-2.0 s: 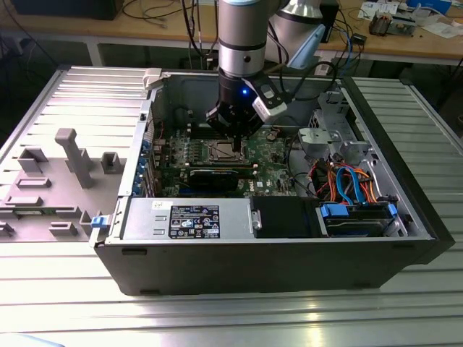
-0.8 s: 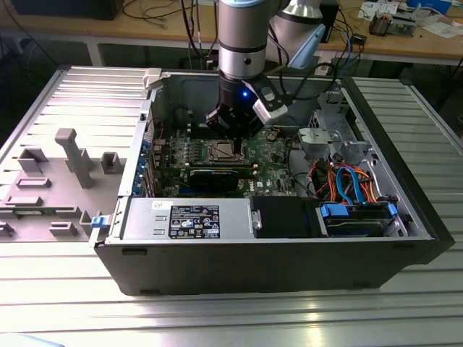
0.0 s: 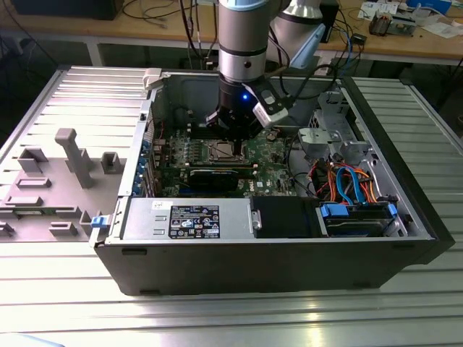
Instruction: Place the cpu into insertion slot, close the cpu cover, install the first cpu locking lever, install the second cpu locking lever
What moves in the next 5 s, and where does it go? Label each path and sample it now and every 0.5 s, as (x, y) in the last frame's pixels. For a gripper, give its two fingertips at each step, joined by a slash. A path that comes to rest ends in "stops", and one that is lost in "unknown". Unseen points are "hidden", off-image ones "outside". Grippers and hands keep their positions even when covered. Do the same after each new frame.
gripper: (237, 153)/(237, 153) (234, 155)/(233, 155) (229, 155)/(229, 155) (227, 157)/(226, 157) (219, 159)/(219, 159) (216, 161)/(216, 161) (213, 162)/(212, 162) (209, 163)/(209, 163) stops

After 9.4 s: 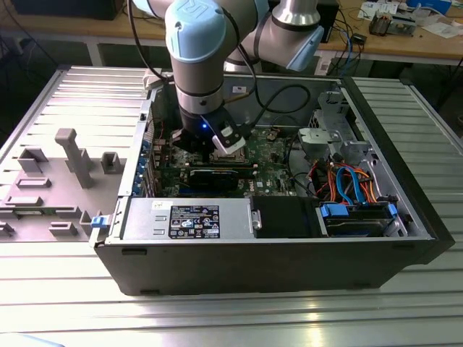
gripper: (207, 159)/(206, 159) (207, 159)/(206, 159) (207, 160)/(206, 160) (206, 161)/(206, 161) (207, 158)/(206, 158) (207, 160)/(206, 160) (208, 160)/(208, 160) (212, 156)/(212, 156) (219, 156)/(219, 156) (221, 156)/(221, 156) (222, 152)/(221, 152)

